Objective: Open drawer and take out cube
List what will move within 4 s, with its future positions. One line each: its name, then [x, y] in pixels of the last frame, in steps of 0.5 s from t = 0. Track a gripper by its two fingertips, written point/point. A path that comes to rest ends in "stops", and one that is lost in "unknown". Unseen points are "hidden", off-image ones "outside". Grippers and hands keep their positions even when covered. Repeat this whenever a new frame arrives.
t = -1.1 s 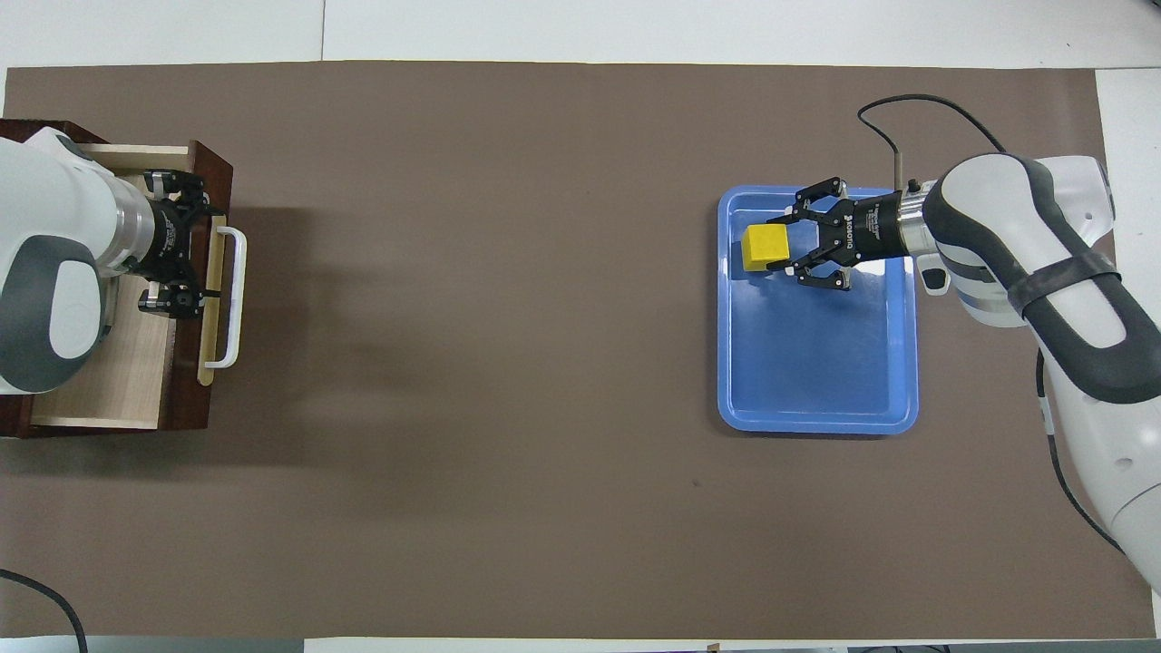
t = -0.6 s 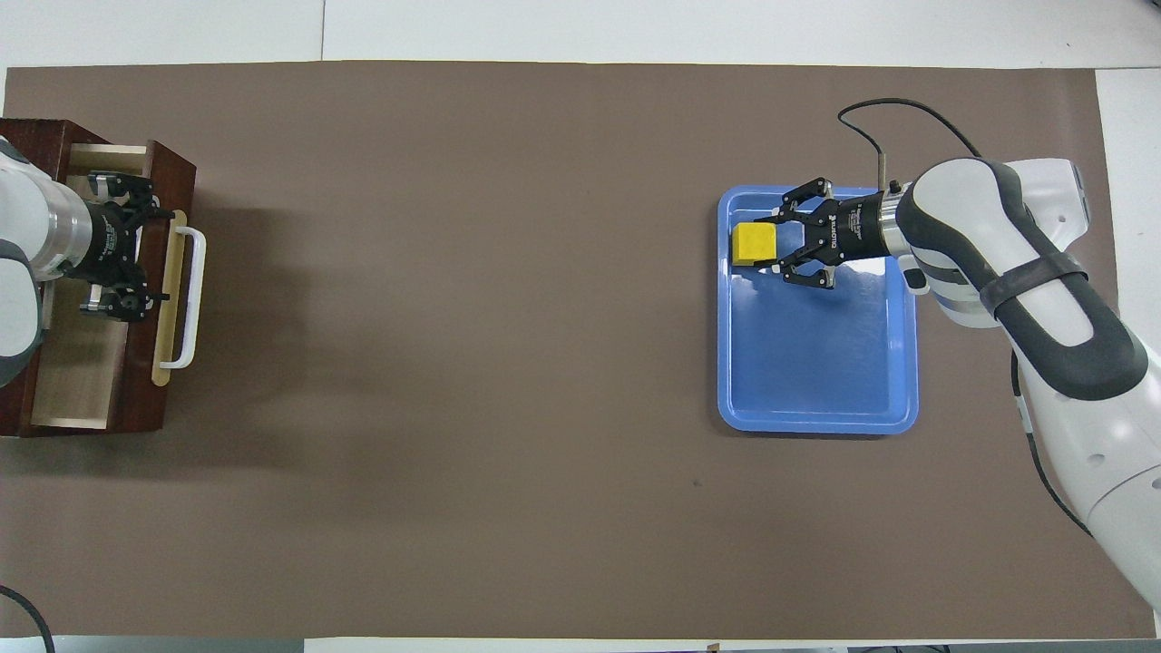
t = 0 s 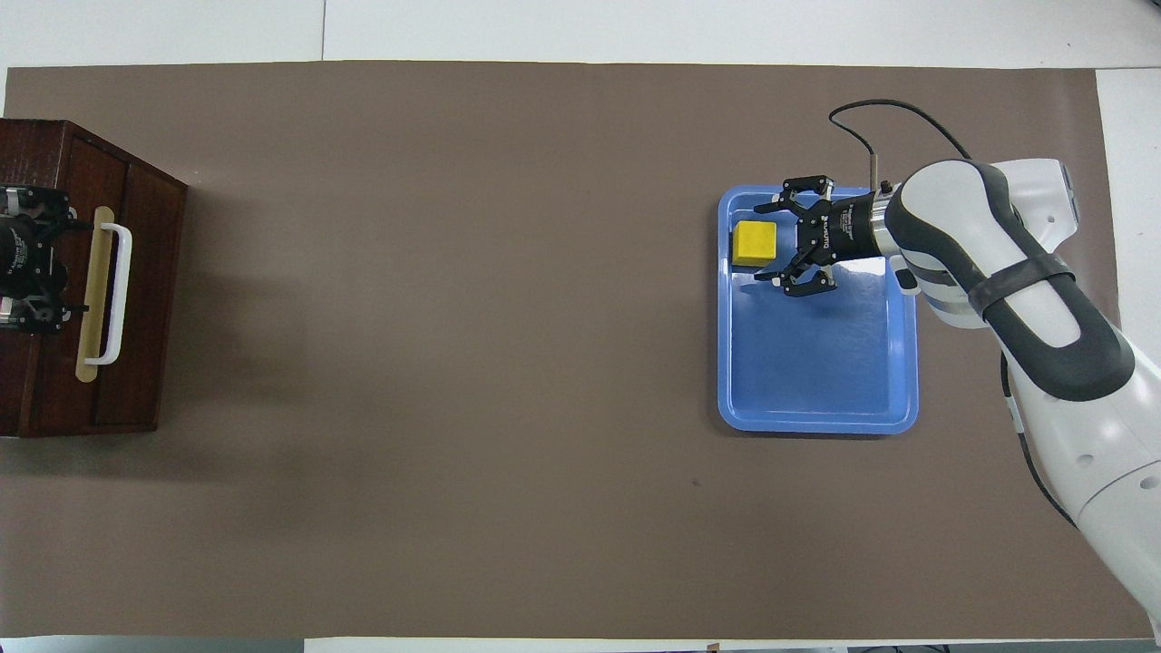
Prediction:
robot's left gripper: [79, 228]/[76, 303] [80, 223]/[73, 299] [79, 194]/[54, 279] [66, 224]/outside [78, 262]/outside [112, 268]/[11, 299] [149, 296]/[49, 308] [168, 298]/[74, 304] [168, 309]/[73, 314]
robot's right gripper: [753, 272]/[753, 212] [756, 249]/[760, 185] [804, 217]/[802, 140] [908, 257]/[865, 183] [1053, 276]/[967, 246] [1123, 259]/[1019, 276] [1116, 282]/[1019, 295] stops

